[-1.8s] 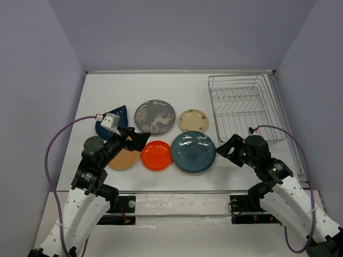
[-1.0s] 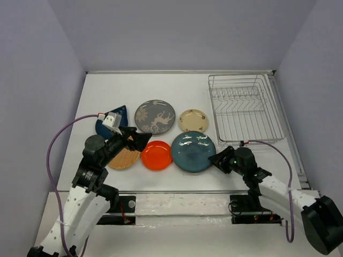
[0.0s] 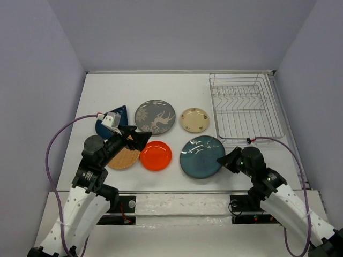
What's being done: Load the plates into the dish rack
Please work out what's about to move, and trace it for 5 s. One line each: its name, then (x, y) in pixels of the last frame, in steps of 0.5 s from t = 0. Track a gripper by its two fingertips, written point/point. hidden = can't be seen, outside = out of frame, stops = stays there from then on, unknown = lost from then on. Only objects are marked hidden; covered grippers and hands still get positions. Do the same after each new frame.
large teal plate: (202, 157) (191, 123) (257, 76) (274, 79) (273, 81) (269, 80) (270, 80) (264, 89) stops
robot's left gripper: (137, 126)/(151, 132) (135, 126)/(150, 132) (142, 132)/(155, 142) (142, 136)/(155, 146) (143, 136)/(157, 145) (143, 136)/(157, 145) (143, 136)/(157, 145) (143, 136)/(157, 145) (141, 134)/(156, 140) (146, 135)/(161, 137) (138, 132)/(152, 126)
robot's right gripper: (216, 160)/(217, 160) (210, 121)/(211, 121) (269, 75)/(270, 75) (299, 73)/(300, 73) (287, 73)/(288, 73) (284, 72)/(285, 71) (285, 69)/(286, 69) (278, 82)/(279, 82) (273, 76)/(293, 79) (268, 80)/(283, 90) (225, 112)/(236, 116)

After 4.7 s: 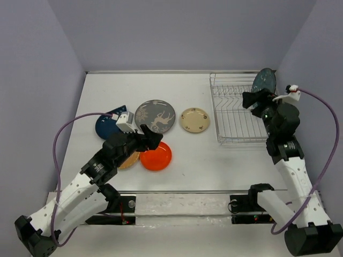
gray reindeer plate: (155, 117) (155, 117) (155, 117) (155, 117) (156, 116) (158, 115) (159, 115) (153, 120) (156, 114) (171, 126) (175, 126)
robot's left gripper: (147, 135)/(162, 135) (130, 130)/(143, 121) (134, 129)/(147, 119) (138, 130)/(149, 121) (143, 128)/(149, 122) (145, 126)/(148, 123) (145, 124)/(145, 124) (139, 124)/(139, 124) (138, 119)/(139, 119) (150, 126)/(150, 126) (151, 128)/(152, 128)
robot's right gripper: (246, 91)/(259, 98) (222, 119)/(231, 120) (220, 123)/(229, 123) (219, 125)/(228, 125) (218, 127)/(227, 126) (217, 127)/(226, 127) (216, 128)/(225, 128) (203, 132)/(211, 132) (187, 125)/(197, 124) (185, 123)/(194, 123) (189, 120)/(189, 120)

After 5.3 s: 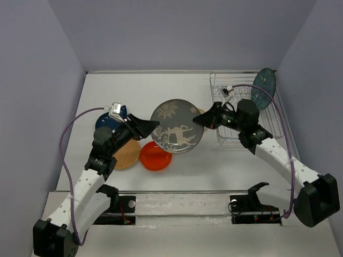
gray reindeer plate: (177, 126) (213, 98) (240, 84) (264, 73) (262, 80) (260, 89) stops
robot's left gripper: (150, 122)/(158, 121) (137, 122)/(151, 126) (140, 131)/(154, 137) (139, 131)/(154, 138) (138, 131)/(153, 138) (138, 131)/(153, 138) (138, 131)/(154, 138) (144, 133)/(159, 138) (155, 132)/(168, 131) (172, 121)/(185, 119) (178, 120)/(188, 119)
robot's right gripper: (194, 117)/(194, 117) (244, 86)/(244, 86) (269, 65)/(270, 65) (277, 69)/(277, 69) (274, 74)/(274, 74) (274, 84)/(274, 84) (272, 88)/(273, 88) (269, 78)/(285, 84) (257, 86)/(270, 93) (238, 116)/(246, 118) (233, 124)/(240, 126)

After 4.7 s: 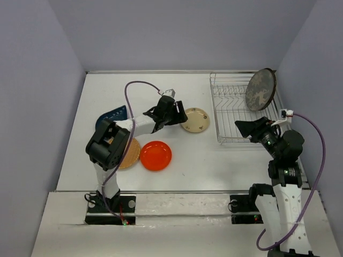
small cream plate: (195, 120) (195, 120) (197, 120) (191, 123) (190, 116) (188, 117) (188, 124) (189, 123) (242, 82) (248, 85) (246, 94)
robot's left gripper: (176, 120)/(187, 118) (182, 118)/(188, 117) (185, 116)/(185, 116) (178, 118)/(178, 118) (177, 111)/(177, 111) (174, 112)/(174, 112) (172, 119)/(172, 119) (164, 125)/(173, 126) (145, 127)/(160, 133) (144, 129)/(159, 136) (145, 129)/(160, 136)
robot's right gripper: (235, 121)/(242, 123) (232, 127)/(238, 128) (231, 127)/(238, 129) (229, 129)/(235, 131) (227, 129)/(233, 131) (219, 131)/(226, 132) (197, 128)/(204, 128) (196, 117)/(196, 117) (253, 77)/(254, 77) (257, 79)/(258, 79) (253, 87)/(255, 87)

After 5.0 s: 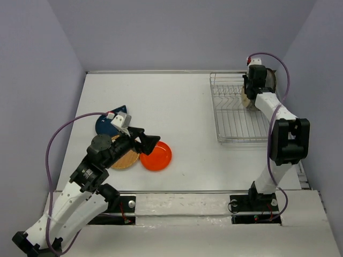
glossy orange plate: (155, 156) (155, 156) (155, 156) (155, 156) (155, 156) (155, 156) (175, 138) (208, 110) (237, 84) (241, 88) (238, 94)
robot's left gripper: (145, 129)/(160, 136) (144, 129)/(159, 135) (141, 128)/(157, 133) (133, 127)/(151, 129) (132, 127)/(150, 129) (132, 127)/(149, 130) (132, 127)/(150, 130) (135, 128)/(152, 131) (139, 128)/(155, 133) stops
robot's right gripper: (253, 87)/(255, 87) (247, 86)/(260, 86) (192, 101)/(203, 99) (164, 145)/(173, 142) (164, 152)/(170, 151) (169, 151)/(169, 151) (188, 134)/(188, 134) (224, 106)/(224, 106) (254, 79)/(254, 79) (256, 82)/(256, 82) (247, 87)/(251, 86)

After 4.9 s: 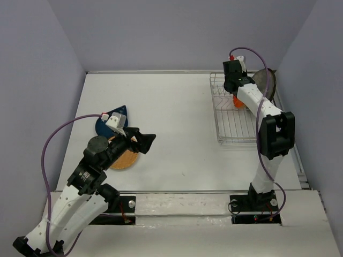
woven wicker plate: (121, 153) (121, 153) (121, 153) (121, 153) (127, 149) (156, 126) (208, 87) (235, 74) (236, 81) (237, 83) (239, 79)
robot's left gripper: (140, 128)/(155, 134) (134, 126)/(150, 130) (115, 120)/(133, 120) (116, 122)/(134, 121) (116, 122)/(135, 122) (117, 122)/(135, 123) (119, 122)/(137, 124) (121, 123)/(139, 125) stops
robot's right gripper: (249, 87)/(250, 87) (237, 87)/(249, 87) (154, 132)/(161, 131) (136, 147)/(142, 148) (135, 149)/(135, 149) (154, 145)/(155, 145) (234, 74)/(234, 74) (248, 72)/(249, 72) (245, 78)/(245, 78) (243, 83)/(244, 83) (248, 78)/(249, 78)

